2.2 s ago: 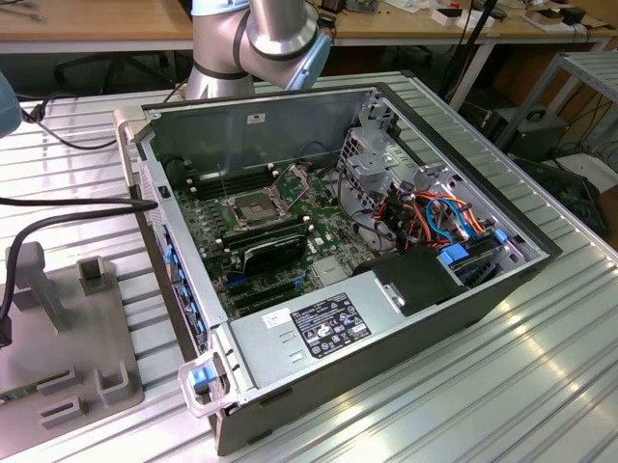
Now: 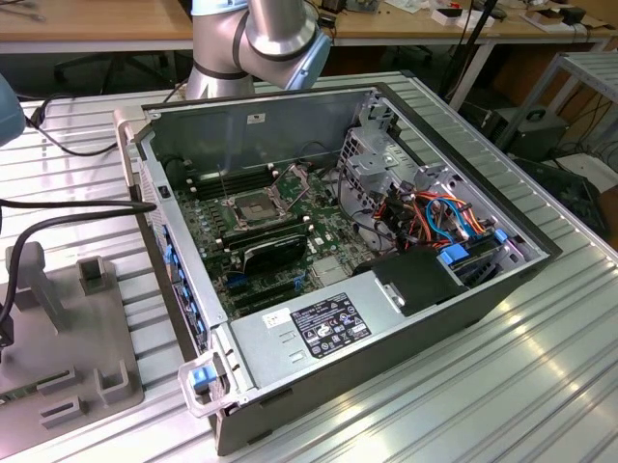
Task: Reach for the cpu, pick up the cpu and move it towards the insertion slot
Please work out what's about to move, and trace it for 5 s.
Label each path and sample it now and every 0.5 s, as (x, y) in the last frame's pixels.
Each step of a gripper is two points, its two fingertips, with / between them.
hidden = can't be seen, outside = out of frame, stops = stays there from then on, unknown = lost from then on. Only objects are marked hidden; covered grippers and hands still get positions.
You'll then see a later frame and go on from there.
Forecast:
gripper: (2, 360)/outside (2, 360)/outside (2, 360)/outside outside outside outside outside outside outside outside outside

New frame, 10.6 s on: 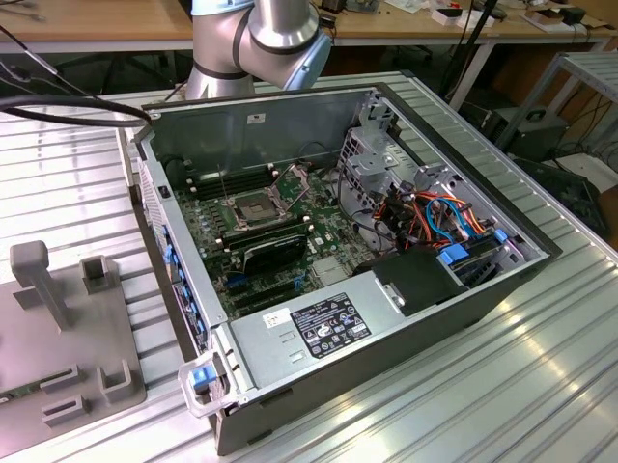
gripper: outside outside outside outside outside (6, 302)/outside (17, 299)/outside (15, 295)/outside (25, 292)/outside (36, 289)/outside (35, 287)/outside

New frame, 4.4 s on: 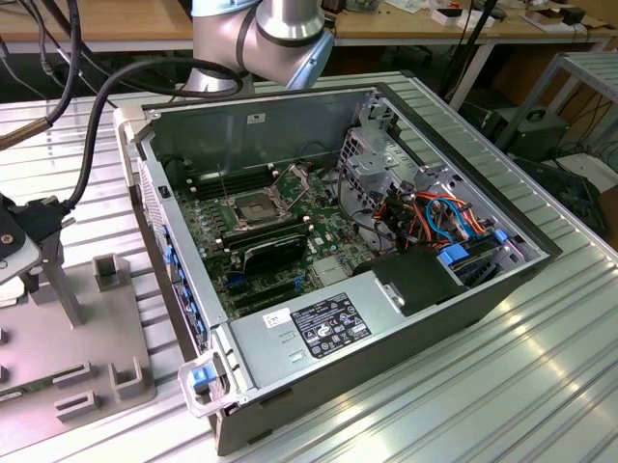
silver CPU chip: (5, 290) hidden hidden hidden hidden hidden hidden hidden (4, 205) (18, 200) (33, 196)
gripper: (36, 289)/outside (35, 288)/outside (31, 281)/outside (19, 263)/outside (0, 236)/outside outside outside (0, 219)/outside (22, 215)/outside (40, 212)/outside (72, 206)/(7, 215)

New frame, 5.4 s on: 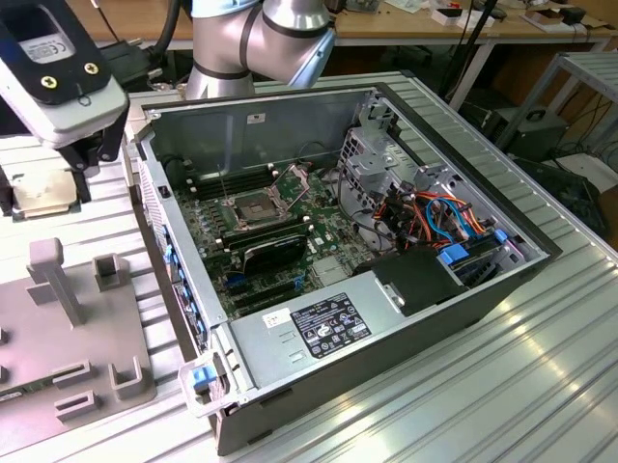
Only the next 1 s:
silver CPU chip: (44, 193) (58, 191) (71, 189)
gripper: (85, 203)/(22, 213) (97, 201)/(35, 210) (110, 199)/(49, 207)

